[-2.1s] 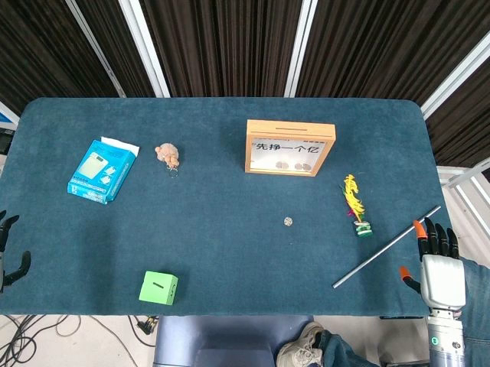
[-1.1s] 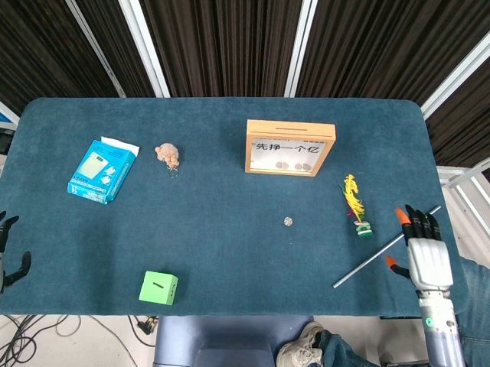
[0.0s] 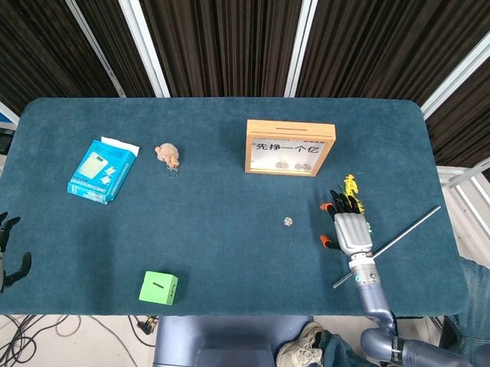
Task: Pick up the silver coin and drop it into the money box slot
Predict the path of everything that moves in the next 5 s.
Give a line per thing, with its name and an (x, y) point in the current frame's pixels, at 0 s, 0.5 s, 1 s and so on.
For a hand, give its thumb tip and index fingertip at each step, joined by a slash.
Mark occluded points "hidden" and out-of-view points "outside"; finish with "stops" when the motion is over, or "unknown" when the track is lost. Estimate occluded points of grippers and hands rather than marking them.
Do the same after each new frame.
thin metal rod: (387, 247) (385, 245) (382, 241) stops
right robot hand: (322, 237)/(322, 207) (312, 237)/(310, 212) (304, 233)/(301, 213) (298, 233)/(295, 215) (293, 233)/(290, 219) (290, 232)/(287, 220) (289, 231)/(287, 220) (288, 230)/(286, 219) (287, 228)/(285, 218) (288, 227)/(287, 219) (290, 223)/(290, 220)

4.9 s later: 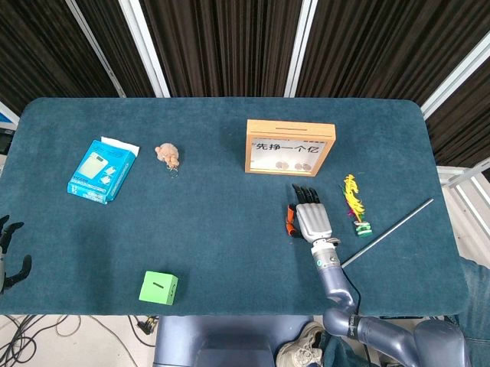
silver coin: (288, 220) (292, 216) (292, 214) (308, 201) (334, 171) (332, 140) (317, 118) (300, 110) (286, 120) (288, 124) (290, 126)
right robot hand: (289, 225)/(289, 221) (293, 218)/(294, 214) (293, 216)/(294, 213) (309, 204)/(311, 200) (335, 174)/(337, 170) (334, 143)/(335, 139) (318, 120)/(320, 116) (301, 112)/(303, 108) (288, 122)/(288, 117) (290, 126)/(290, 121) (292, 127)/(293, 123)

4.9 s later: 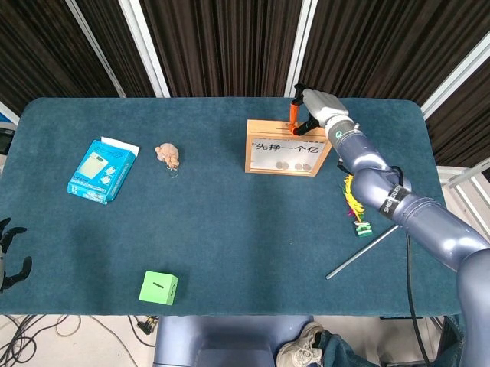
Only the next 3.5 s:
silver coin: (290, 125) (292, 126) (293, 128) (294, 129) (291, 147) (288, 165) stops
right robot hand: (292, 127)/(292, 122) (293, 127)/(294, 123) (294, 128)/(295, 124) (295, 130)/(296, 126) (297, 128)/(295, 125) (298, 123)/(293, 119) (311, 127)/(305, 108) (371, 195)/(368, 168)

